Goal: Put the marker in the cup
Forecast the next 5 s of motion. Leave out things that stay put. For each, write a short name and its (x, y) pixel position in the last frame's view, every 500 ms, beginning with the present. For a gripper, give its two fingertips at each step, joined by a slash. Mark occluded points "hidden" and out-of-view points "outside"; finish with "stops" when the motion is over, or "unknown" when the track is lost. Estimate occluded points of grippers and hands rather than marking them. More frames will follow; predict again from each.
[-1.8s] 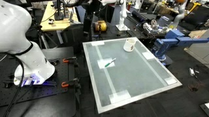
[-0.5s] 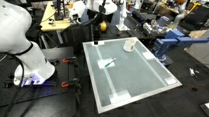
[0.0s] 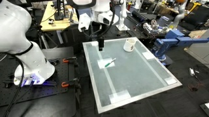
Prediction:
green-capped marker: (110, 63) (110, 63) (110, 63) (110, 63) (110, 63) (110, 63) (110, 63) (110, 63) (111, 63) (111, 63) (115, 61)
gripper: (101, 50)/(99, 42) (108, 56)/(104, 48) (116, 58)/(110, 51) (118, 60)/(112, 54) (118, 62)/(112, 56) (117, 63)/(111, 57) (118, 63)/(111, 57) (117, 63)/(112, 58) (116, 63)/(112, 60) (116, 62)/(115, 61) (120, 60)/(119, 59)

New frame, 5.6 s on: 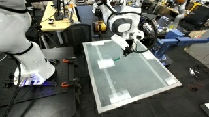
green-capped marker: (120, 58) (122, 50) (123, 44) (123, 47) (124, 50) (128, 49) (131, 48) (135, 46) (139, 39) (138, 36) (136, 33)
gripper: (126, 56)/(125, 55) (128, 49)/(127, 48) (129, 44)/(128, 43) (127, 47)/(126, 46) (128, 51)/(128, 50) (134, 48)/(133, 47) (135, 48)/(134, 47) (141, 43)/(140, 42) (143, 35)/(141, 35) (140, 29)/(139, 29) (137, 25)/(135, 25)

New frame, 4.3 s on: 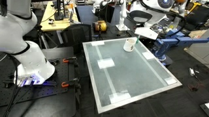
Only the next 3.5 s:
green-capped marker: (139, 37) (137, 34) (135, 32) (133, 34) (131, 39) (129, 44) stops
gripper: (142, 32)/(141, 32) (138, 26)/(136, 26) (136, 27)/(134, 27) (134, 28)/(133, 28) (134, 30)/(132, 30) (137, 30)/(130, 30) (140, 25)/(131, 26) (139, 22)/(130, 23)

